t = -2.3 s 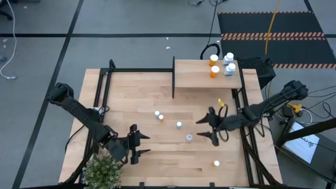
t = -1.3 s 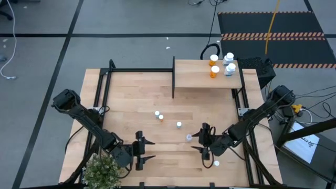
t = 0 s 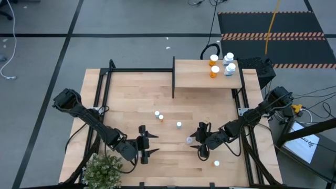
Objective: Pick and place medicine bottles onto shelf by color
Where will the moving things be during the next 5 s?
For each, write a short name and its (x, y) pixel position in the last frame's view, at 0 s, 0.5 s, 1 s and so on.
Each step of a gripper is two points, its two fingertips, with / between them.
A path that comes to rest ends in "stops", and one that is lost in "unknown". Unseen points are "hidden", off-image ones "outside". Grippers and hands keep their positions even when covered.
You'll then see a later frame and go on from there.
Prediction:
pale lavender medicine bottle: (189, 141) (189, 140) (189, 140) (189, 140) (190, 141) (191, 131) (192, 121) (190, 108) (186, 105) (184, 103) (186, 98)
robot's left gripper: (159, 137)/(160, 149) (160, 134)/(161, 145) (160, 134)/(161, 144) (160, 134)/(161, 145) (160, 134)/(161, 145) (161, 129)/(163, 140) (163, 127)/(165, 137) (164, 127)/(165, 138) (165, 126)/(166, 137) (166, 114)/(168, 126) (169, 112)/(170, 123)
robot's right gripper: (190, 146)/(190, 137) (189, 144)/(190, 135) (189, 143)/(189, 137) (189, 143)/(189, 138) (189, 144)/(189, 139) (193, 135)/(193, 129) (193, 124)/(193, 119) (191, 110)/(191, 104) (185, 107)/(186, 102) (185, 104)/(185, 99) (184, 101)/(185, 95)

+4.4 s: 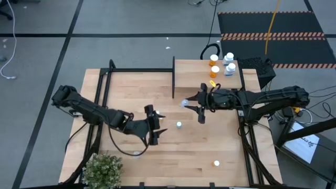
pale lavender medicine bottle: (184, 103) (185, 99) (187, 95) (188, 90) (194, 79) (201, 64) (200, 61) (200, 58) stops
robot's left gripper: (166, 117)/(167, 128) (168, 111)/(170, 123) (168, 112)/(170, 123) (169, 111)/(171, 123) (169, 113)/(171, 125) (170, 113)/(171, 125) (171, 113)/(172, 125) (171, 108)/(173, 120) (172, 100)/(175, 111) (172, 91)/(175, 102) (171, 74)/(176, 85)
robot's right gripper: (185, 105)/(186, 100) (185, 103)/(185, 97) (185, 98)/(186, 93) (189, 92)/(190, 87) (195, 81)/(196, 76) (201, 66)/(204, 61) (204, 59)/(207, 55) (202, 56)/(206, 53) (198, 57)/(202, 54) stops

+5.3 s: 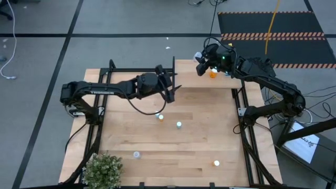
pale lavender medicine bottle: (197, 57) (194, 61) (192, 63) (190, 65) (188, 67) (187, 67) (187, 67) (187, 67) (188, 70) (186, 78) (183, 82)
robot's left gripper: (177, 74)/(181, 85) (180, 69)/(185, 82) (185, 65)/(190, 78) (184, 63)/(190, 76) (184, 63)/(190, 75) (184, 63)/(189, 72) (185, 64)/(189, 73) (185, 65)/(188, 71) (188, 69)/(189, 75) (187, 78)/(186, 84) (185, 84)/(182, 90)
robot's right gripper: (196, 57)/(200, 54) (194, 60)/(198, 57) (191, 63)/(194, 60) (190, 65)/(193, 62) (188, 69)/(191, 65) (187, 67)/(190, 63) (187, 67)/(190, 63) (187, 67)/(190, 63) (186, 71)/(190, 64) (186, 81)/(189, 71) (181, 87)/(183, 78)

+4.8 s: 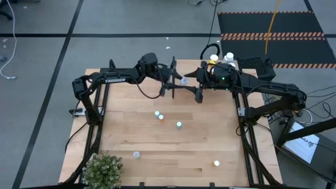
robot's right gripper: (183, 86)/(185, 76) (181, 86)/(182, 80) (182, 86)/(183, 80) (183, 85)/(184, 79) (182, 87)/(184, 78) (182, 88)/(184, 79) (185, 86)/(188, 76) (184, 91)/(187, 79) (180, 91)/(182, 82) (181, 89)/(182, 83) (183, 90)/(185, 81)

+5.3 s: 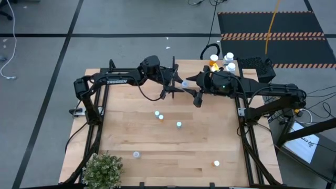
pale lavender medicine bottle: (185, 85) (185, 84) (185, 84) (186, 83) (190, 79) (196, 66) (199, 55) (199, 55) (200, 58) stops
robot's left gripper: (187, 86)/(184, 92) (187, 85)/(185, 91) (187, 85)/(185, 91) (188, 83)/(186, 90) (187, 76)/(185, 88) (183, 70)/(181, 83) (178, 65)/(180, 77) (175, 61)/(178, 74) stops
robot's right gripper: (183, 88)/(186, 79) (183, 87)/(186, 80) (184, 86)/(186, 81) (184, 86)/(186, 81) (187, 84)/(189, 78) (195, 69)/(198, 64) (196, 54)/(200, 51) (194, 55)/(199, 53) (196, 58)/(201, 56) (197, 59)/(202, 58) (199, 58)/(204, 57)

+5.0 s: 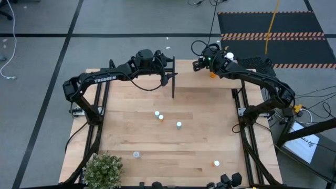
robot's left gripper: (174, 61)/(177, 74) (174, 61)/(177, 74) (174, 61)/(177, 74) (174, 61)/(177, 74) (174, 61)/(177, 74) (174, 61)/(177, 74) (174, 61)/(177, 74) (174, 61)/(177, 74) (174, 61)/(177, 74) (167, 71)/(169, 85) (158, 103)/(159, 117)
robot's right gripper: (199, 58)/(204, 57) (200, 60)/(204, 59) (199, 60)/(203, 58) (197, 60)/(203, 58) (197, 59)/(204, 57) (201, 69)/(208, 65) (210, 83)/(214, 81) (215, 77)/(217, 76) (213, 78)/(215, 77) (215, 91)/(217, 90) (206, 99)/(207, 97)

